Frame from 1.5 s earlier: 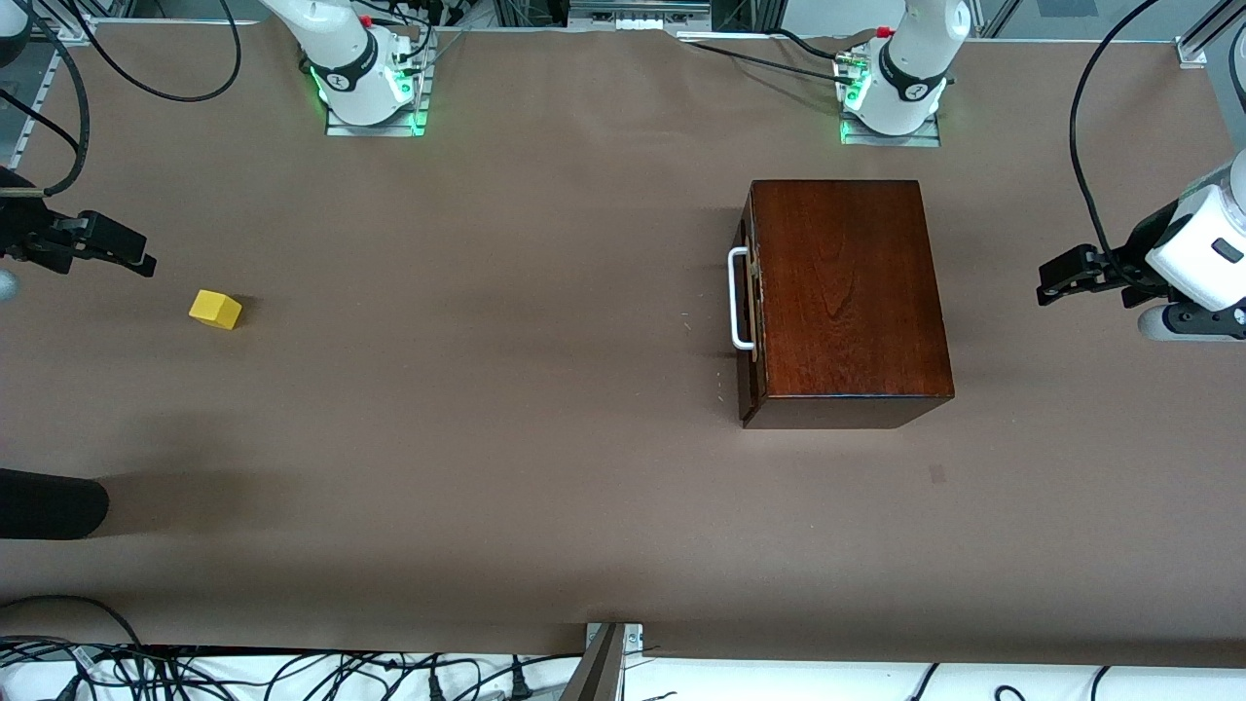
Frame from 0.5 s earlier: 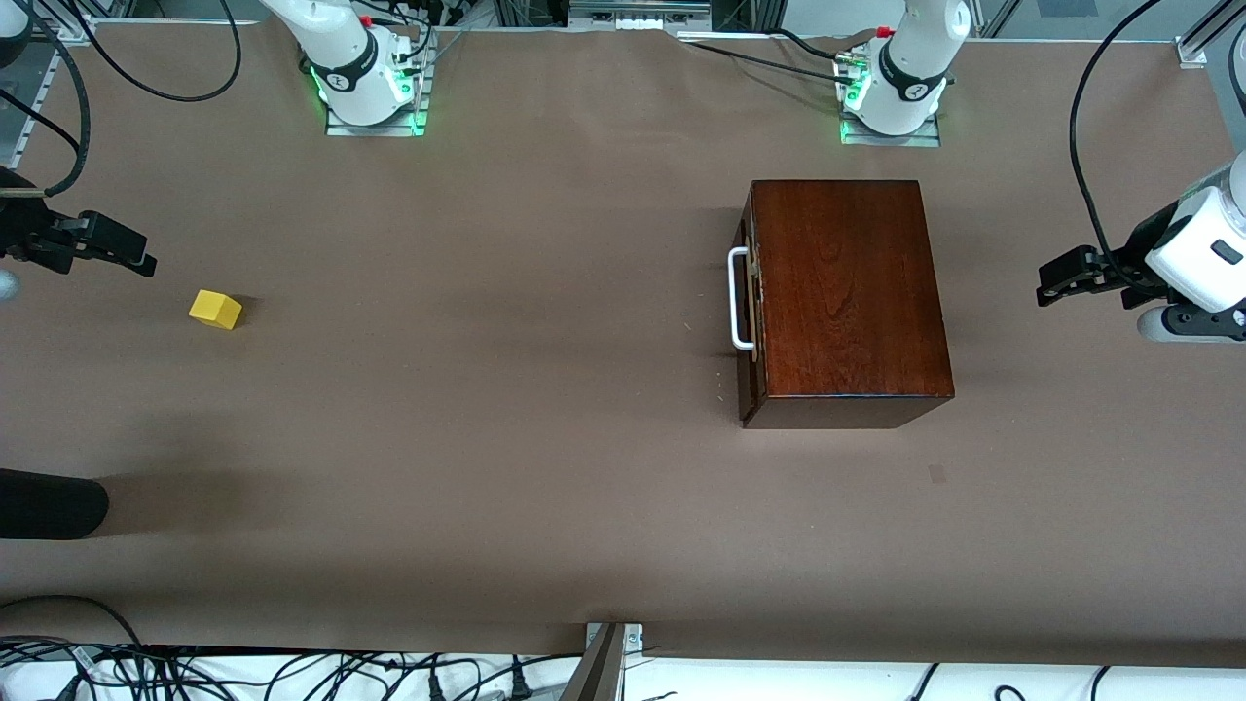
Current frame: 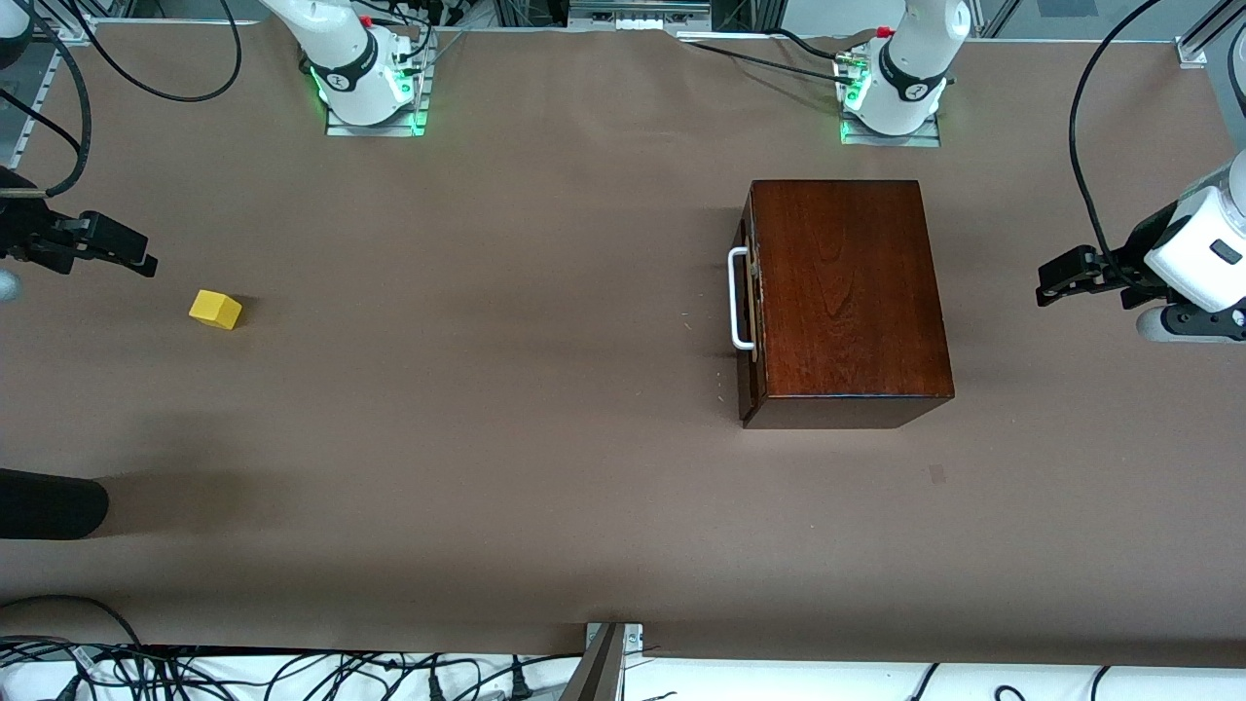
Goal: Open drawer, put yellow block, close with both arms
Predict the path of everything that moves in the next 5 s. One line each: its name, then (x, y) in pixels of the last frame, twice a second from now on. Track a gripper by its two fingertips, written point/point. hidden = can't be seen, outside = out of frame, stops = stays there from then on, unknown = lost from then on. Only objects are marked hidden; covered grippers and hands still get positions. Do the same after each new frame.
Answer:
robot's left gripper: (1043, 298)/(1122, 300) (1043, 298)/(1122, 300) (1042, 298)/(1122, 300) (1041, 298)/(1120, 300) (1024, 296)/(1103, 301) (990, 294)/(1066, 302) (860, 270)/(934, 282) (709, 235)/(773, 244) (676, 255)/(735, 261) (673, 262)/(729, 267) (682, 275)/(736, 278)

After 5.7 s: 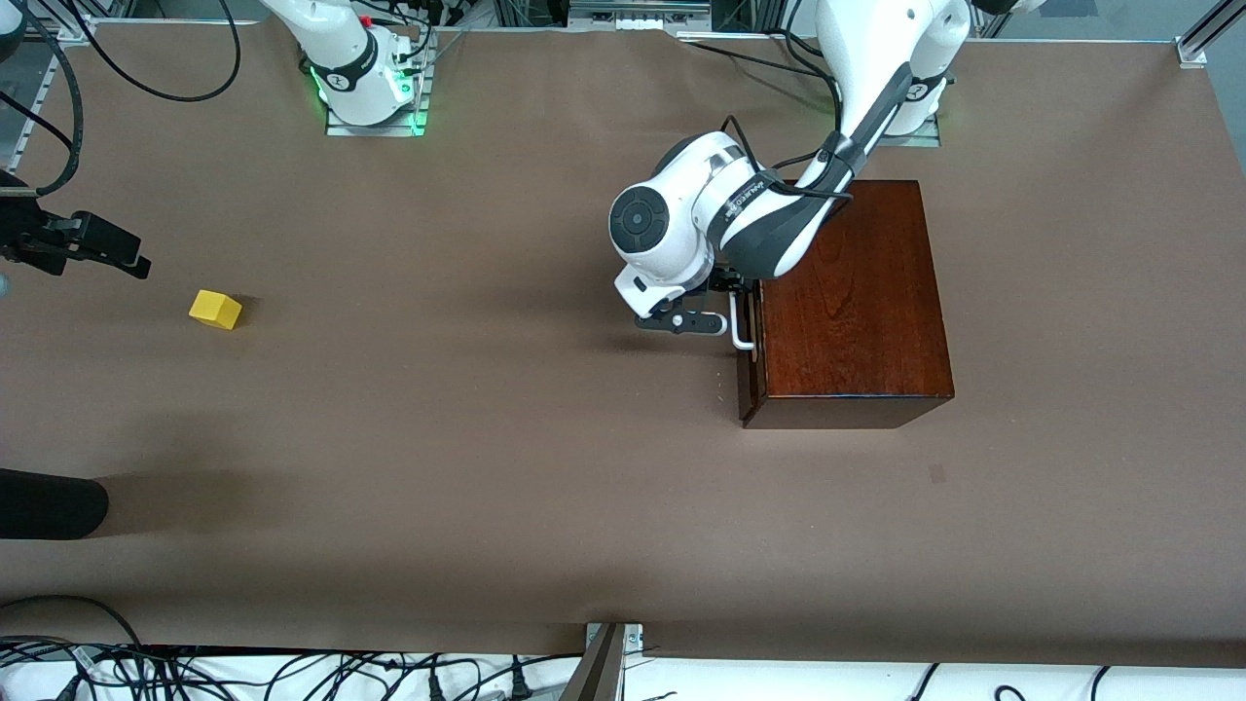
wooden drawer with white handle: (831, 300) (831, 300) (830, 300) (824, 300) (806, 300) (788, 300) (776, 300) (763, 300) (749, 300) (739, 300) (732, 300)
robot's left gripper: (682, 286)/(735, 289) (687, 292)/(740, 294) (684, 290)/(738, 290) (677, 285)/(730, 282) (655, 281)/(707, 276) (640, 281)/(692, 276) (622, 276)/(674, 272) (619, 276)/(671, 271) (603, 270)/(654, 266) (594, 270)/(646, 266) (572, 255)/(625, 254)
robot's right gripper: (65, 267)/(143, 271) (65, 267)/(143, 271) (65, 267)/(143, 271) (65, 267)/(143, 271) (65, 267)/(143, 271) (65, 267)/(143, 271) (64, 267)/(141, 271) (60, 267)/(138, 271) outside/(60, 266) outside/(5, 242) outside/(45, 232)

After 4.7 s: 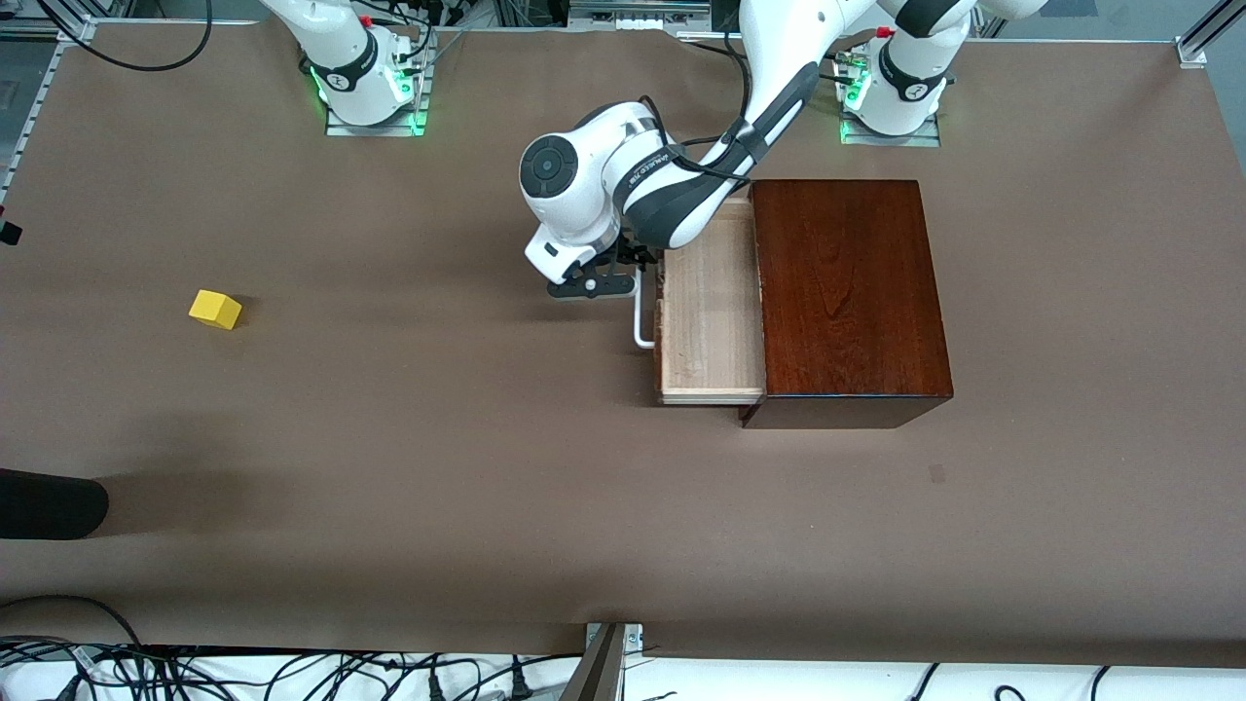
yellow block: (216, 310) (216, 310) (216, 310) (216, 310) (218, 310) (206, 307) (167, 294) (219, 277) (439, 250) (619, 246) (686, 271)
robot's left gripper: (586, 267)/(638, 264) (575, 251)/(628, 251) (587, 215)/(647, 218) (703, 223)/(776, 221) (929, 244)/(1012, 242) (1056, 267)/(1134, 264) (1034, 283)/(1109, 280) (1040, 289)/(1115, 285) (1050, 283)/(1129, 280) (999, 284)/(1078, 288) (1036, 274)/(1119, 276)
robot's right gripper: outside/(16, 236) outside/(66, 243) (98, 283)/(156, 288) (161, 314)/(214, 319) (187, 317)/(235, 324) (202, 317)/(230, 321) (134, 306)/(168, 308) (198, 289)/(234, 301) (419, 256)/(445, 283) (599, 244)/(614, 277) (674, 264)/(680, 297)

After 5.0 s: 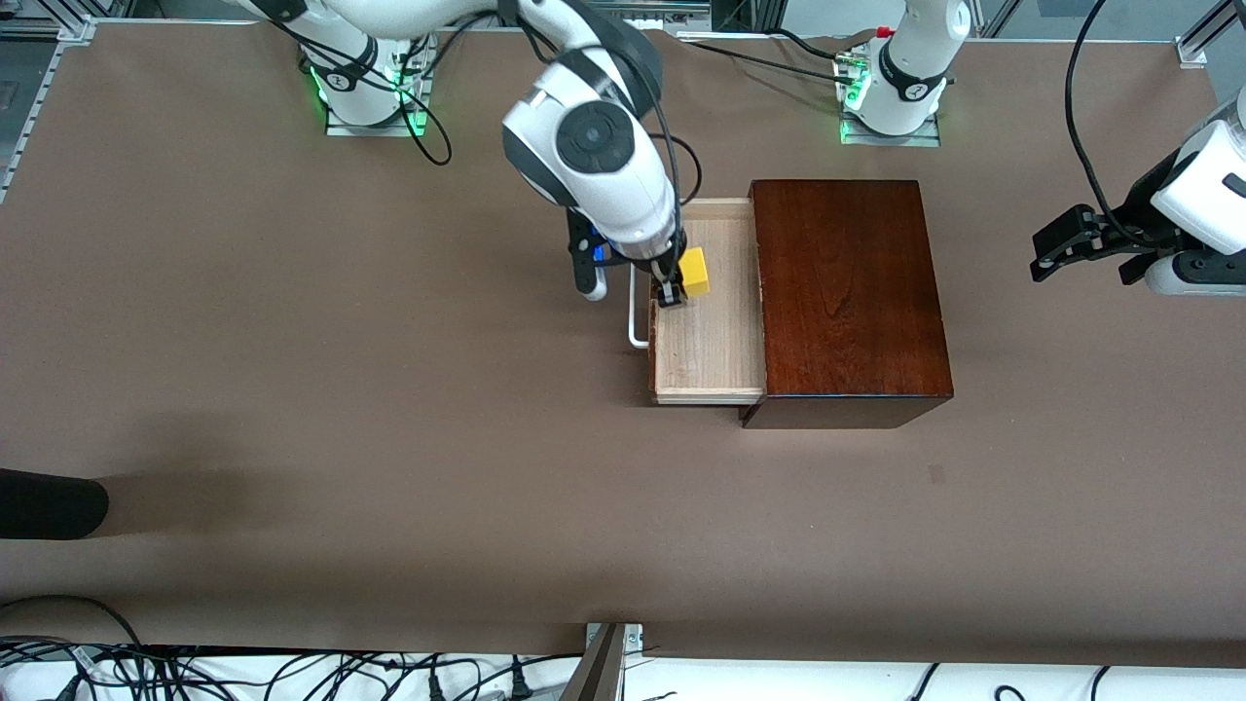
yellow block: (689, 273) (710, 289) stops
robot's left gripper: (1037, 274)/(1119, 276) (1037, 274)/(1120, 276) (1037, 275)/(1119, 277) (1007, 289)/(1085, 293) (951, 271)/(1029, 284) (778, 249)/(852, 260) (630, 255)/(697, 259) (565, 272)/(625, 274) (589, 294)/(614, 296) (615, 310)/(615, 310) (645, 338)/(645, 338)
robot's right gripper: (675, 266)/(681, 299) (699, 281)/(702, 311) (692, 274)/(697, 326) (606, 270)/(611, 333) (374, 259)/(419, 314) (184, 243)/(253, 276) (74, 240)/(146, 250) (68, 243)/(148, 247) (63, 251)/(144, 255) (69, 253)/(149, 258) (79, 247)/(157, 251)

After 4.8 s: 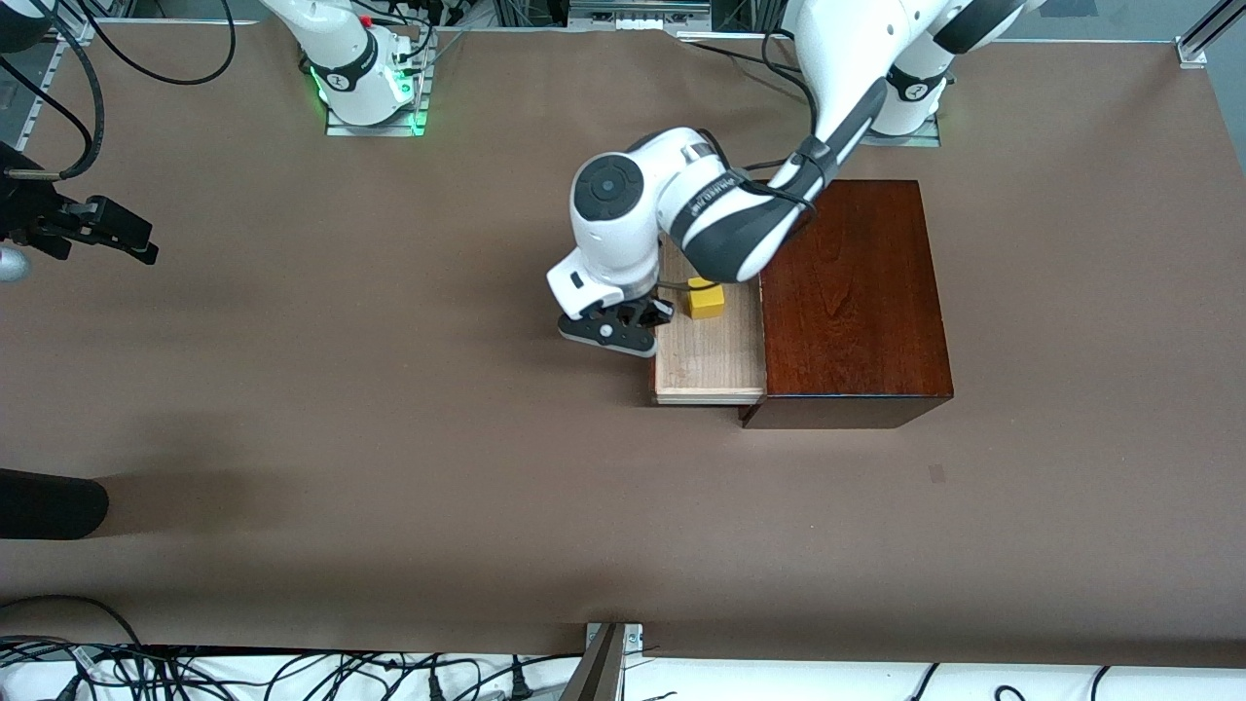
yellow block: (705, 296) (709, 296) (718, 295) (722, 294) (722, 295) (721, 295) (721, 296) (728, 296) (751, 296) hidden hidden
wooden drawer with white handle: (730, 300) (738, 300) (749, 300) (753, 300) (753, 300) (752, 300) (752, 300) (760, 300) (792, 300) (813, 300) (827, 300)
robot's left gripper: (632, 326)/(632, 327) (647, 340)/(648, 340) (660, 339)/(660, 339) (665, 336)/(666, 337) (666, 336)/(666, 337) (666, 336)/(666, 337) (660, 335)/(660, 335) (660, 336)/(660, 336) (710, 338)/(711, 338) (734, 338)/(735, 338) (749, 346)/(750, 346)

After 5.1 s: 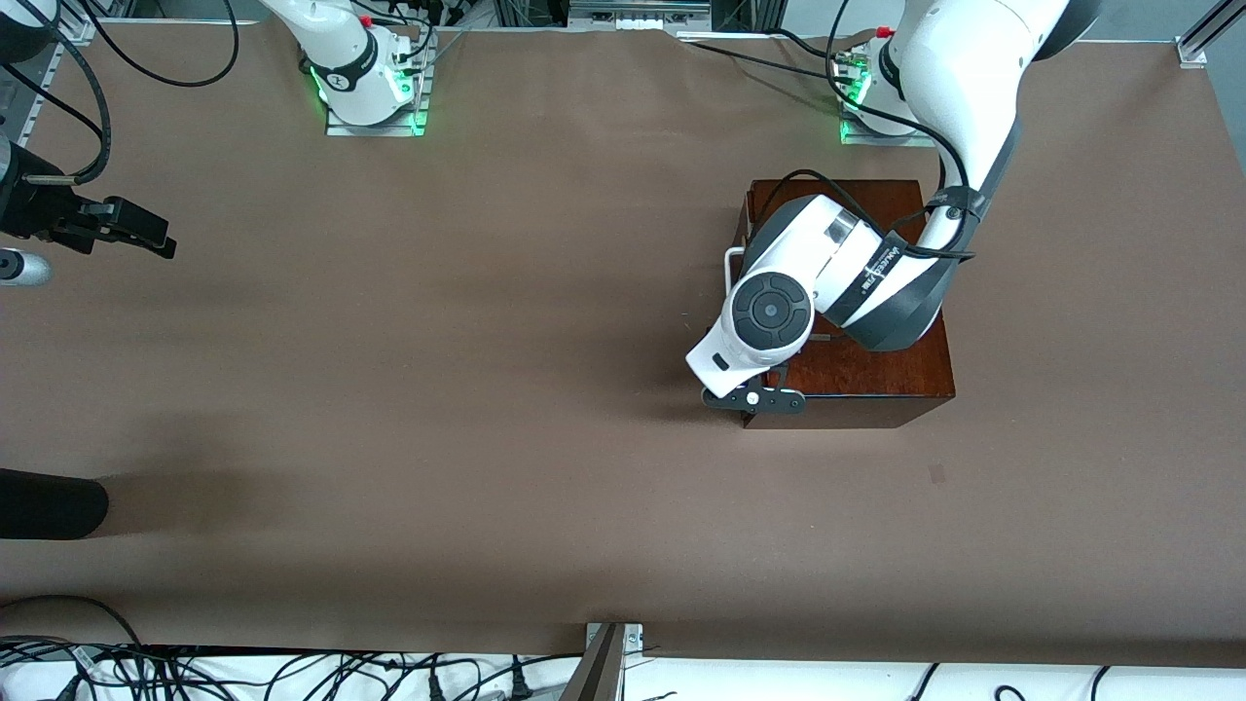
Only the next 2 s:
robot's left gripper: (749, 346)/(749, 346) (712, 303)/(746, 305) (813, 309)/(887, 306) (994, 307)/(1074, 304) (1050, 286)/(1131, 275)

